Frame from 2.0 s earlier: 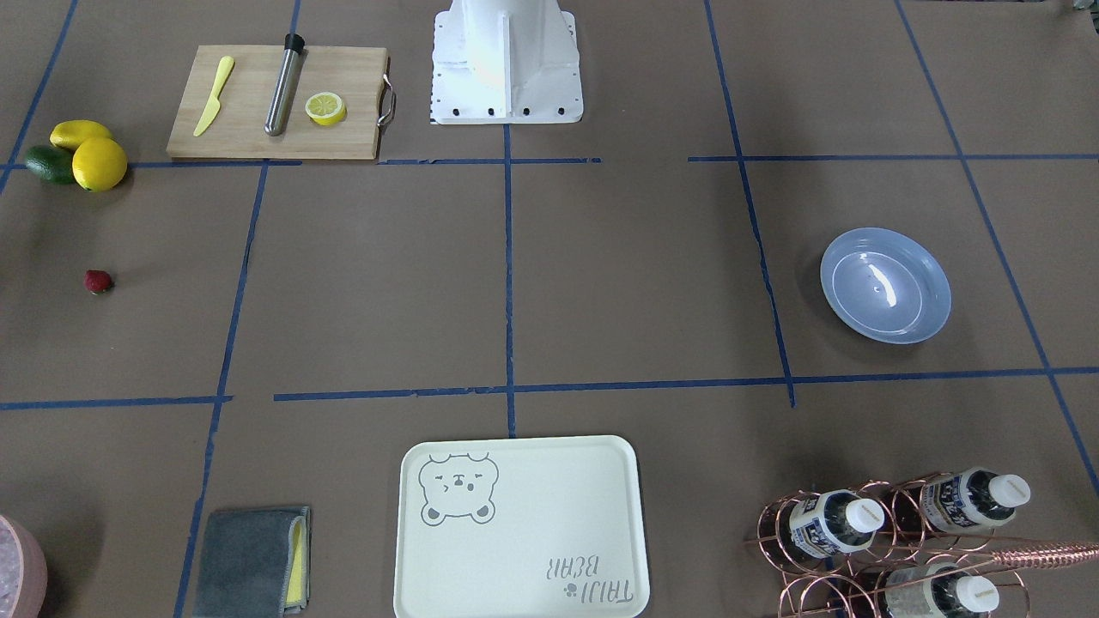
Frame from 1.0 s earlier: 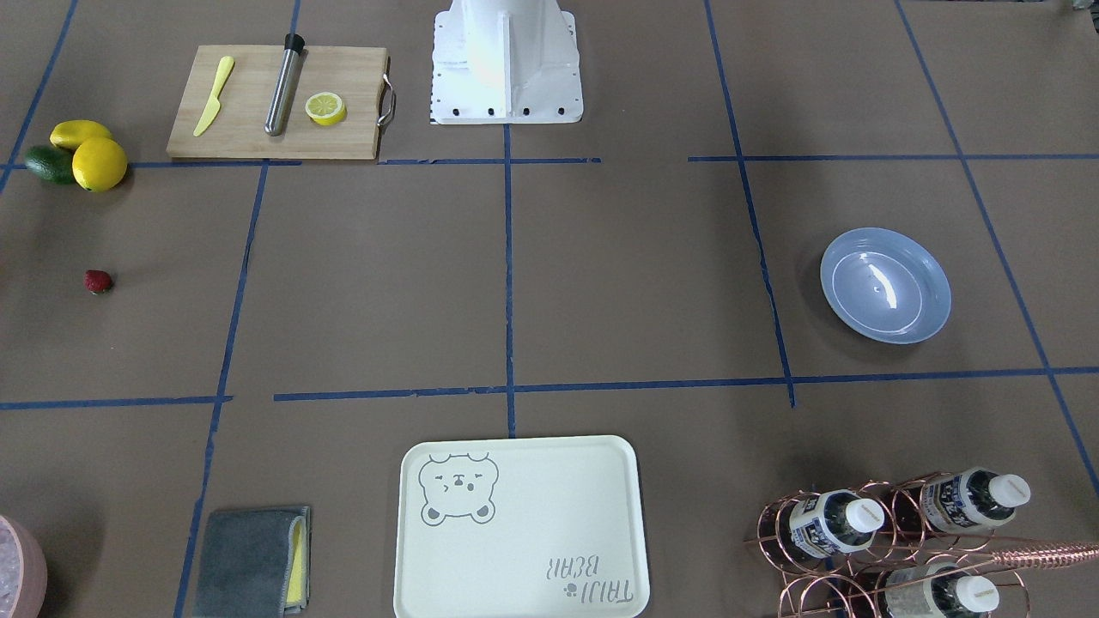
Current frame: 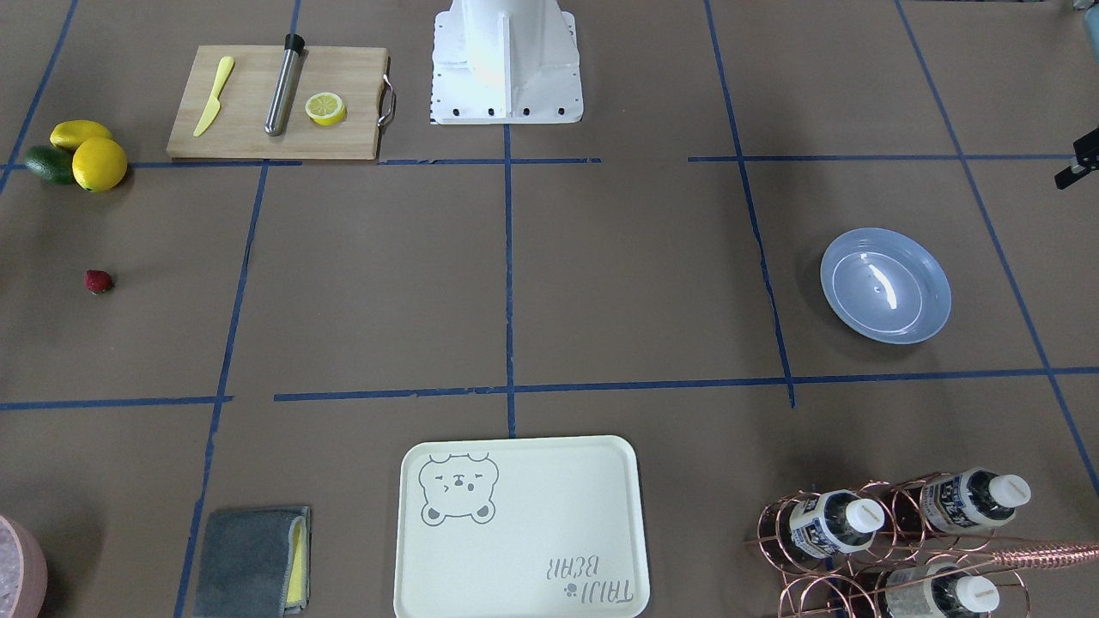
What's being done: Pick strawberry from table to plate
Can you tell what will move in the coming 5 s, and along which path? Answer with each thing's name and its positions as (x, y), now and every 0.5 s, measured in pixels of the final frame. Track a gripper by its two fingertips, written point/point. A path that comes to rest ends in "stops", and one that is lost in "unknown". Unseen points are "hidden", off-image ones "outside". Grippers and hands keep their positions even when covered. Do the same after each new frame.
blue plate: (884, 285) (884, 285) (884, 285) (884, 285) (884, 285) (857, 275) (746, 260) (635, 244) (540, 233) (524, 242) (508, 250)
robot's left gripper: outside/(1058, 185) (1024, 256)/(972, 237) (990, 284)/(939, 273) (966, 293)/(920, 284) (944, 291)/(914, 285) (915, 283)/(907, 281) (843, 256)/(840, 256) (660, 234)/(658, 233) (572, 231)/(569, 231) (566, 246)/(563, 245) (564, 248)/(561, 248)

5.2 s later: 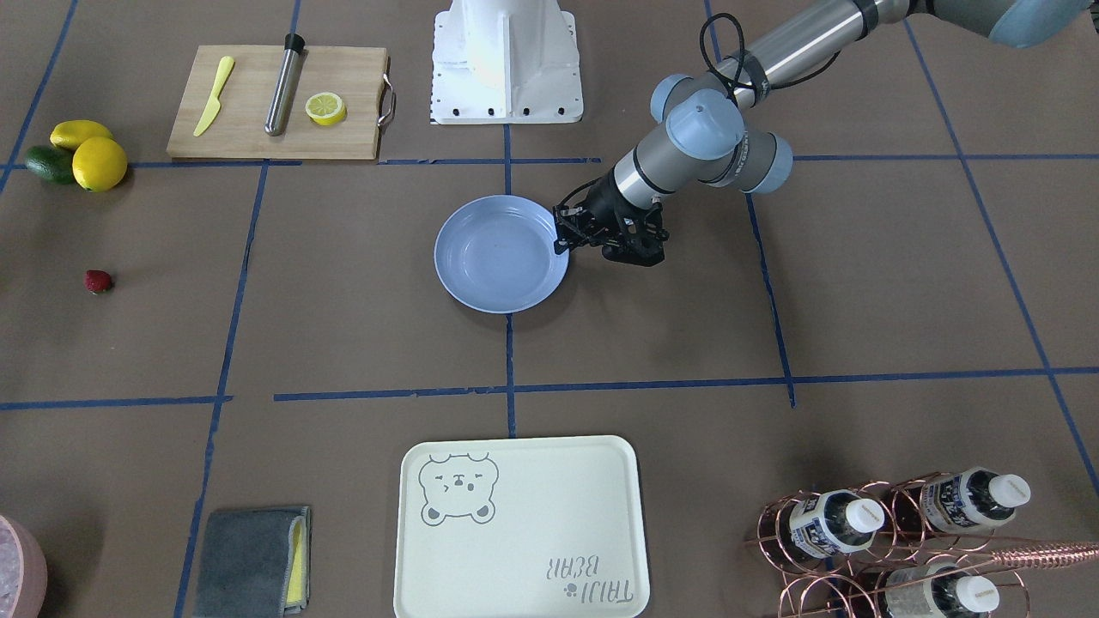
red strawberry: (98, 280) (98, 280) (98, 280) (98, 280) (98, 280) (98, 280) (98, 280) (98, 280) (120, 276) (244, 254) (368, 233)
robot's left gripper: (561, 249)/(558, 248) (562, 258)/(559, 257) (565, 263)/(562, 263) (574, 263)/(552, 259) (591, 241)/(551, 230) (621, 219)/(576, 208) (623, 212)/(578, 201) (623, 211)/(578, 199) (623, 211)/(578, 200) (625, 209)/(581, 197) (660, 221)/(616, 209)
robot's right gripper: outside outside outside outside (21, 195)/outside (82, 238)/(17, 243) (126, 271)/(67, 274) (127, 284)/(75, 288) (119, 286)/(96, 288) (180, 260)/(161, 262) (368, 238)/(350, 237)

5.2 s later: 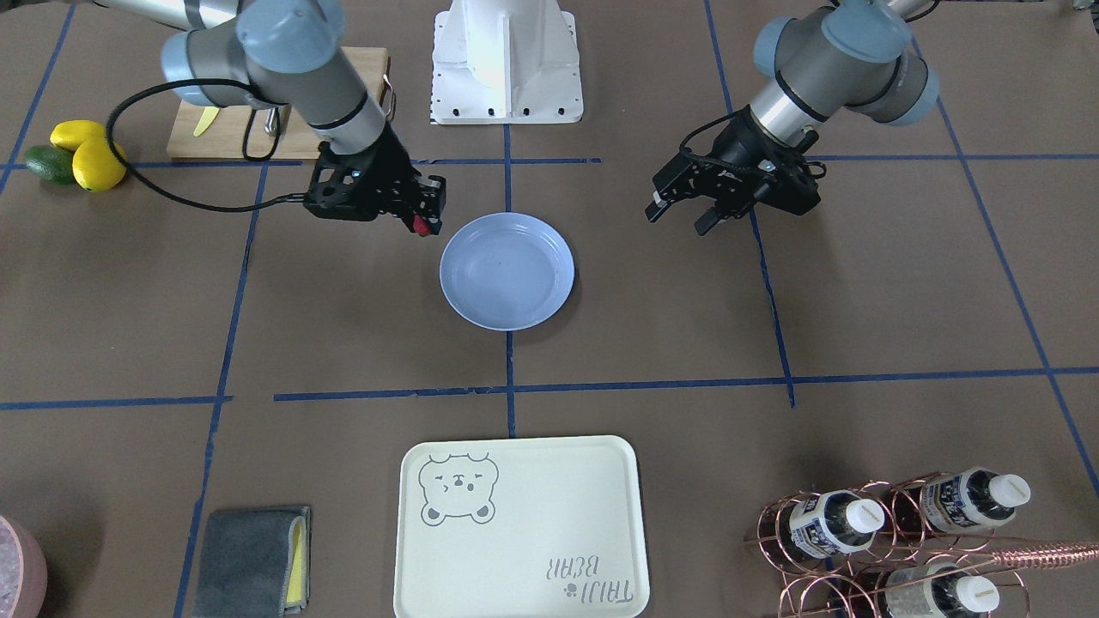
red strawberry: (422, 223) (474, 249) (511, 268) stops
robot's left gripper: (695, 230)/(649, 217) (749, 224)/(703, 210) (752, 224)/(706, 210) (752, 226)/(706, 212) (752, 226)/(706, 213) (752, 227)/(705, 213) (755, 228)/(709, 214) (838, 237)/(786, 222) (1031, 228)/(963, 211) outside/(1048, 184) outside/(1071, 157)
robot's right gripper: (439, 234)/(420, 232) (519, 266)/(500, 262) (527, 282)/(508, 277) (525, 282)/(506, 277) (520, 281)/(501, 276) (518, 281)/(498, 275) (518, 271)/(465, 255) (367, 232)/(306, 225) (122, 230)/(50, 234) outside outside

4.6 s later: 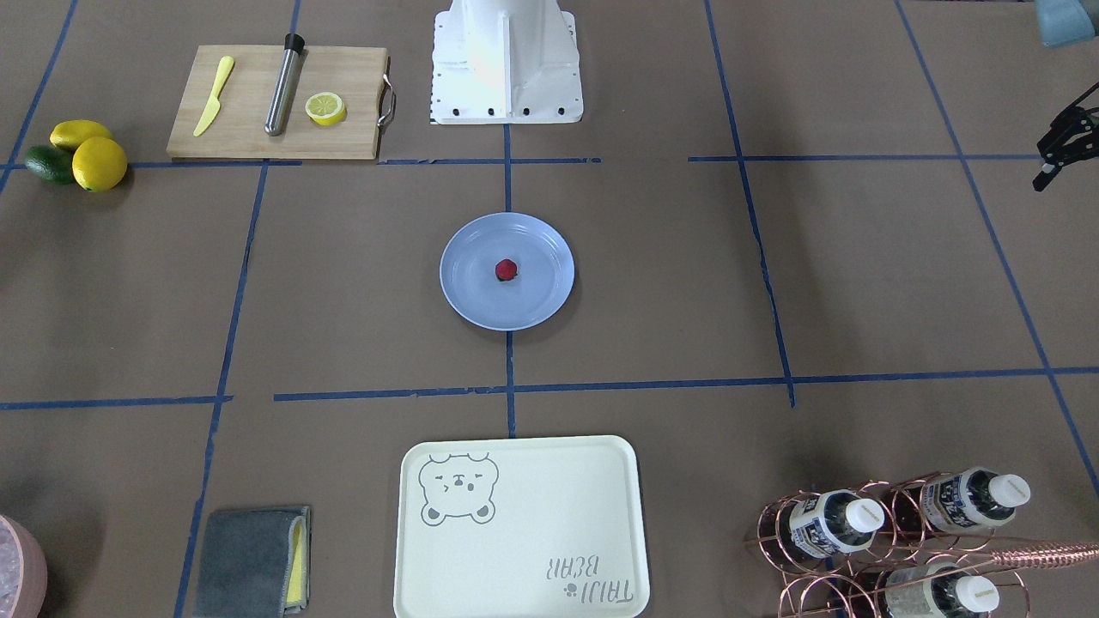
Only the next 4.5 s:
robot's left gripper: outside/(1059, 177) outside/(1072, 152) outside/(1084, 141) outside/(1097, 131) outside outside outside outside stops

